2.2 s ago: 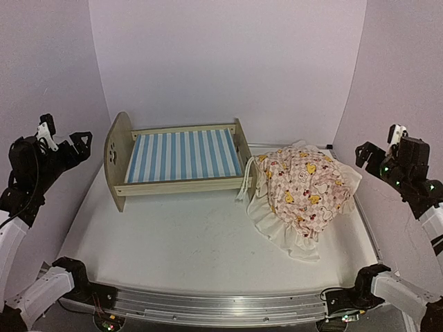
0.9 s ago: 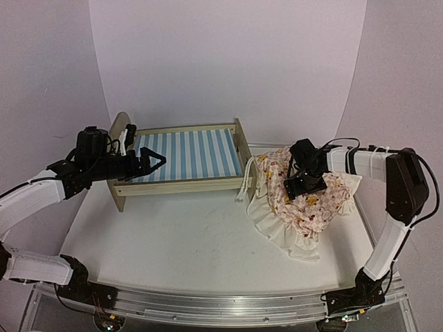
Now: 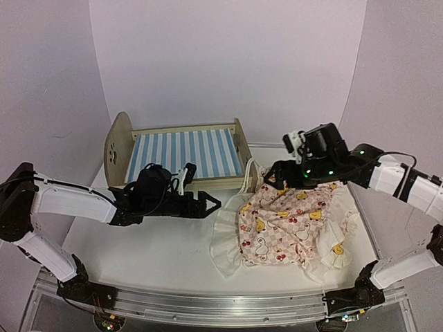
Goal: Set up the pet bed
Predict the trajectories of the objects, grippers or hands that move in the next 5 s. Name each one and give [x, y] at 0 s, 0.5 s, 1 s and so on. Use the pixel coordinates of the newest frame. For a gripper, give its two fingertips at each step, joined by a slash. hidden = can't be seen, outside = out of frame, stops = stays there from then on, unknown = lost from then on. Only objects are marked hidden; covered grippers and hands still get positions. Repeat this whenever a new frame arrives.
pink duck-print ruffled blanket: [285, 223] [285, 223] [279, 224] [274, 225] [269, 224] [266, 224] [276, 219] [300, 184] [324, 137] [321, 115] [312, 100]
wooden pet bed with striped base: [180, 160] [180, 160] [180, 160] [180, 160] [180, 160] [180, 160] [180, 160] [180, 160] [180, 160] [187, 163] [197, 167]
small duck-print ruffled pillow: [323, 235] [323, 235] hidden hidden hidden hidden [311, 252] stops
robot's left gripper: [201, 206]/[220, 205] [219, 210]/[238, 212] [231, 219]/[231, 220] [218, 185]/[219, 185] [212, 184]/[212, 184] [210, 183]/[211, 183] [195, 176]/[205, 176] [128, 125]/[154, 122] [85, 134]/[107, 128] [106, 142]/[114, 141] [124, 151]/[127, 151]
robot's right gripper: [266, 180]/[288, 181] [324, 188]/[345, 197] [324, 195]/[327, 196] [257, 212]/[279, 192] [224, 243]/[241, 212] [225, 246]/[237, 219] [233, 209]/[234, 208] [318, 114]/[319, 114] [339, 65]/[340, 66] [343, 46]/[343, 47] [321, 18]/[322, 19]

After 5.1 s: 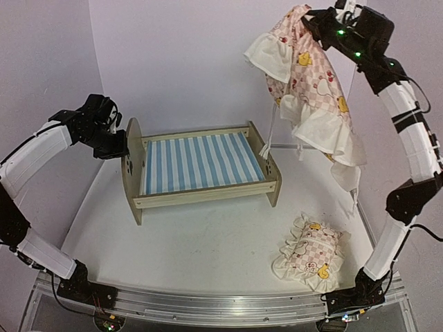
pink duck-print ruffled blanket: [309, 95] [235, 155] [216, 176] [216, 176] [216, 176] [218, 175] [212, 159] [203, 141] [204, 169] [205, 178] [205, 178]
robot's left gripper: [125, 154]/[128, 153] [116, 150]/[135, 147] [152, 130]/[173, 130] [162, 140]/[182, 140] [157, 155]/[178, 157] [156, 161]/[165, 161] [158, 115]/[158, 115] [123, 55]/[123, 55] [148, 110]/[165, 114] [121, 93]/[145, 91] [214, 160]/[236, 166]
robot's right gripper: [298, 13]/[299, 14] [182, 95]/[199, 106] [259, 94]/[283, 96] [236, 124]/[256, 124] [228, 130]/[247, 128] [232, 134]/[232, 134] [249, 79]/[250, 79] [268, 56]/[269, 56] [239, 104]/[258, 103] [263, 122]/[288, 122] [275, 173]/[297, 172]

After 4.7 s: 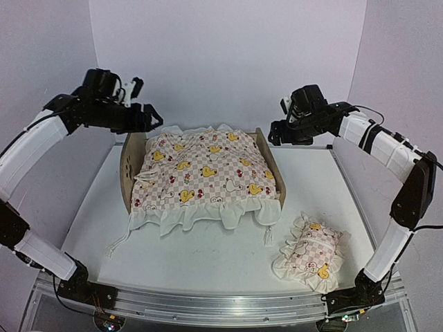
pink duck-print ruffled blanket: [205, 178] [205, 178] [205, 178] [204, 178] [199, 177] [196, 177] stops
robot's left gripper: [143, 125]/[164, 123] [242, 167]/[265, 177] [247, 175]/[269, 186] [228, 164]/[253, 174] [225, 179]/[248, 190] [239, 181]/[245, 183] [230, 173]/[230, 173] [233, 176]/[233, 176] [234, 176]/[234, 177] [233, 176]/[234, 176] [231, 171]/[231, 171]
robot's right gripper: [270, 139]/[292, 139] [290, 187]/[312, 189] [273, 215]/[291, 215] [268, 207]/[269, 207] [245, 161]/[245, 161] [242, 174]/[243, 175] [254, 178]/[263, 176] [244, 174]/[248, 172] [243, 178]/[246, 176] [234, 187]/[241, 183] [243, 191]/[243, 191]

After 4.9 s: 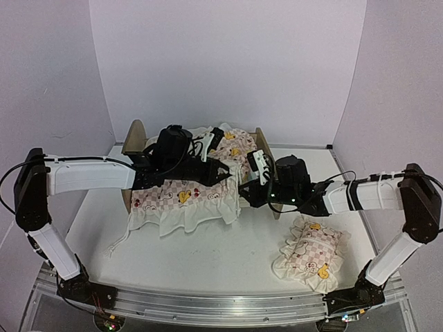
pink duck-print ruffled blanket: [194, 176] [194, 176] [194, 176] [195, 176] [196, 176] [197, 176] [199, 176] [203, 175] [201, 172] stops
robot's left gripper: [231, 173]/[232, 173] [233, 172]/[233, 172] [238, 170]/[238, 171] [239, 171]/[239, 171] [242, 168]/[242, 168] [249, 171]/[249, 171] [254, 170]/[255, 170] [260, 175]/[261, 175] [258, 185]/[259, 185] [255, 183]/[255, 183] [254, 183]/[255, 183]
robot's right gripper: [237, 190]/[239, 189] [265, 167]/[266, 167] [270, 147]/[271, 147] [271, 157]/[271, 157] [269, 166]/[270, 166] [269, 180]/[278, 179] [276, 218]/[290, 216] [277, 196]/[287, 196] [280, 186]/[282, 186] [264, 207]/[281, 206] [260, 208]/[276, 209]

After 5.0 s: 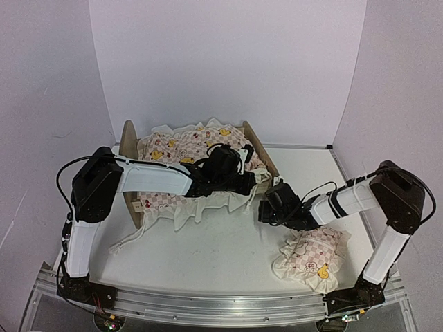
robot's left gripper: [254, 183]/[255, 183] [254, 182]/[255, 183] [254, 183]/[254, 183] [228, 191]/[247, 199] [248, 223]/[254, 226] [245, 206]/[256, 210] [252, 204]/[254, 205] [248, 222]/[262, 228] [250, 219]/[260, 212] [261, 214]/[266, 203] [264, 210]/[265, 206]
robot's right gripper: [260, 208]/[276, 209] [264, 210]/[265, 210] [273, 227]/[273, 227] [269, 217]/[269, 217] [272, 212]/[272, 212] [273, 213]/[273, 213] [271, 214]/[272, 214] [270, 213]/[270, 213] [264, 220]/[265, 220] [260, 218]/[260, 218] [257, 214]/[257, 214]

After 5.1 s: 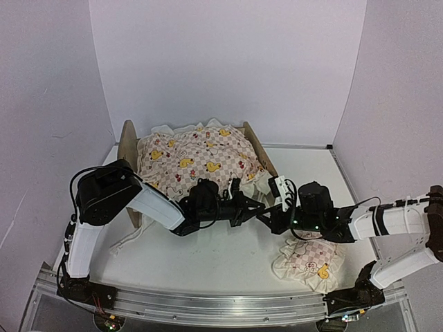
robot's left gripper: [264, 208]/[264, 208] [256, 210]/[257, 210] [254, 210]/[255, 210] [252, 213]/[252, 212] [245, 217]/[256, 216] [254, 194]/[261, 192] [257, 190]/[262, 189] [260, 192]/[261, 192] [256, 194]/[256, 194] [257, 194]/[258, 194] [259, 197]/[264, 198]
robot's right gripper: [257, 215]/[258, 214] [269, 218]/[281, 219] [253, 214]/[266, 214] [267, 211]/[268, 211] [273, 208]/[274, 208] [273, 209]/[273, 209] [272, 208]/[272, 208] [273, 192]/[273, 192] [262, 184]/[263, 184] [256, 195]/[257, 194] [252, 192]/[252, 192]

